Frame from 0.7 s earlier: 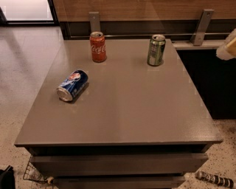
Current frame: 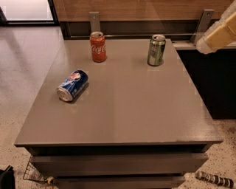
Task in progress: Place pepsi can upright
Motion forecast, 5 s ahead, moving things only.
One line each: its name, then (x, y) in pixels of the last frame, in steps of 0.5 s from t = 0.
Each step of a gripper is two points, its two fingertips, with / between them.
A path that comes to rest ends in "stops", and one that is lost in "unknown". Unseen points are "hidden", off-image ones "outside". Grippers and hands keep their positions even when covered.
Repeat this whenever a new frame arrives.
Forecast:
robot gripper: (199, 48)/(223, 30) (158, 46)/(191, 32) (141, 46)/(179, 36) (135, 48)/(178, 41) (128, 47)/(174, 45) (111, 52)/(164, 52) (96, 54)/(153, 57) (82, 55)/(140, 61) (69, 56)/(127, 66) (64, 58)/(121, 70) (56, 57)/(112, 73)

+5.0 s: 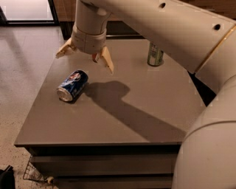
blue Pepsi can: (73, 85) (73, 85) (73, 85) (73, 85) (73, 85) (69, 85) (66, 84) (64, 84) (57, 85) (41, 102) hidden
robot gripper: (56, 57)/(112, 73) (55, 59)/(108, 77) (50, 64)/(103, 83) (46, 70)/(96, 89) (45, 75)/(88, 90) (53, 80)/(81, 89) (54, 81)/(77, 89) (52, 81)/(74, 88) (60, 81)/(74, 86) (73, 79)/(79, 81) (75, 78)/(80, 80)

